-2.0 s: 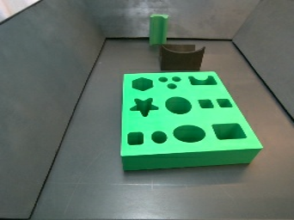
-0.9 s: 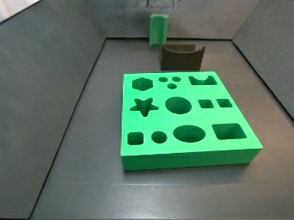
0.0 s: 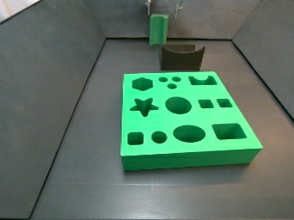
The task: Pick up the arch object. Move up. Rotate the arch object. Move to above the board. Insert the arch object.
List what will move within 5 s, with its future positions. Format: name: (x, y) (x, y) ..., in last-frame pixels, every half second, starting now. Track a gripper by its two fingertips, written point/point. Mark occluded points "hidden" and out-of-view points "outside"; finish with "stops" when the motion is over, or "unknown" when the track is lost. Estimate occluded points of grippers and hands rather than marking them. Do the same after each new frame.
green arch block: (158, 29) (158, 29) (161, 29) (162, 30) (164, 28) (161, 16) (146, 7) (129, 4) stops
gripper: (175, 19)/(152, 16) (174, 28)/(152, 25) (168, 27)/(158, 26) (169, 28)/(159, 27) (170, 24)/(160, 23) (168, 10)/(157, 9) outside outside outside outside outside

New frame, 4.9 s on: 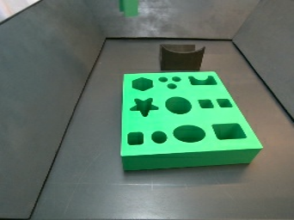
green arch block: (129, 4) (128, 5) (128, 5) (128, 5) (128, 4) (128, 4) (127, 5) (128, 17) (129, 37) (129, 42) (130, 47)
gripper: outside outside outside outside outside outside outside (122, 9)/(136, 10) (124, 32)/(137, 32) (125, 46)/(137, 46) (120, 46)/(143, 46)

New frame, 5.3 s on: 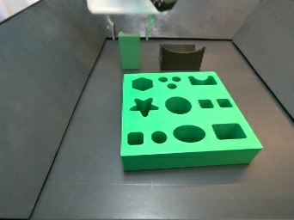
gripper: (118, 39)/(146, 39) (115, 22)/(145, 22) (116, 25)/(144, 21) (118, 26)/(141, 20) (123, 27)/(137, 19) (128, 28)/(133, 18) (133, 28)/(128, 18) (138, 27)/(123, 19) (142, 26)/(119, 20) (144, 24)/(117, 22) (145, 23)/(115, 23)

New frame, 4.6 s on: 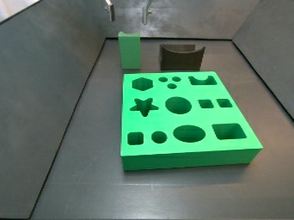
green arch block: (130, 51) (130, 51) (130, 51) (129, 51) (126, 31) (123, 15) (121, 4) hidden hidden hidden hidden
gripper: (145, 24)/(116, 22) (145, 23)/(115, 23) (144, 39)/(116, 39) (137, 49)/(125, 49) (134, 32)/(122, 33) (132, 10)/(118, 10) outside outside outside outside outside

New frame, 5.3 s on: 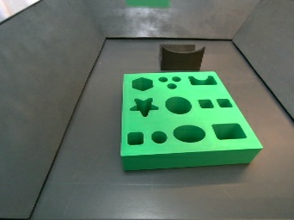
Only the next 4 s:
green arch block: (147, 2) (168, 9) (182, 13) (190, 20) (197, 31) (203, 44) (207, 55) (206, 61) (206, 66)
gripper: outside outside (193, 1)/(171, 2) (201, 8)/(180, 9) (207, 25)/(187, 27) (211, 46)/(193, 47) (215, 53)/(198, 55) (215, 58)/(198, 59) (213, 65)/(197, 67)

